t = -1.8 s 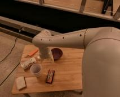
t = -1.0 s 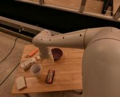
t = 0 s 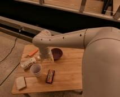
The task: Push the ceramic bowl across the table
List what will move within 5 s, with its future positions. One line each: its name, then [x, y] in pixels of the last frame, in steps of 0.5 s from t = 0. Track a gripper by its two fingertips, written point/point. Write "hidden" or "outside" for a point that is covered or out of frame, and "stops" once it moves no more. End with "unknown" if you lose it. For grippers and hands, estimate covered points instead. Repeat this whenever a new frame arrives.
robot's right gripper: [42, 64]/[54, 63] [42, 64]/[54, 63] [42, 64]/[54, 63] [43, 64]/[54, 63] [46, 65]/[57, 64] [49, 67]/[59, 66] [50, 68]/[60, 66] [51, 66]/[60, 65] [52, 63]/[61, 62] [52, 62]/[61, 61] [51, 61]/[60, 60]

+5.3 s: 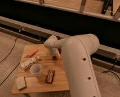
dark purple ceramic bowl: [57, 53] [57, 52] [57, 52] [57, 52] [57, 52] [57, 52] [57, 51] [57, 51] stops
robot's right gripper: [51, 60]/[60, 58] [51, 59]/[60, 57] [51, 59]/[59, 58] [50, 59]/[59, 58] [50, 59]/[59, 58] [50, 59]/[59, 57] [49, 59]/[58, 57] [49, 57]/[58, 55] [50, 56]/[59, 55] [50, 57]/[59, 55] [50, 55]/[59, 54]

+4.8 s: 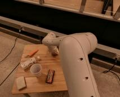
robot's right gripper: [50, 56]/[59, 55] [50, 55]/[59, 54] [50, 55]/[59, 53] [50, 54]/[59, 53] [51, 53]/[60, 51] [52, 52]/[61, 50] [53, 51]/[62, 49] [54, 52]/[62, 50] [56, 51]/[64, 49] [62, 50]/[70, 47] [79, 45]/[87, 43]

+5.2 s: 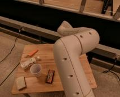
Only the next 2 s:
robot's right gripper: [78, 45]/[87, 44] [63, 47]/[71, 47] [57, 51]/[66, 52] [57, 53]/[66, 54] [57, 52]/[66, 53]

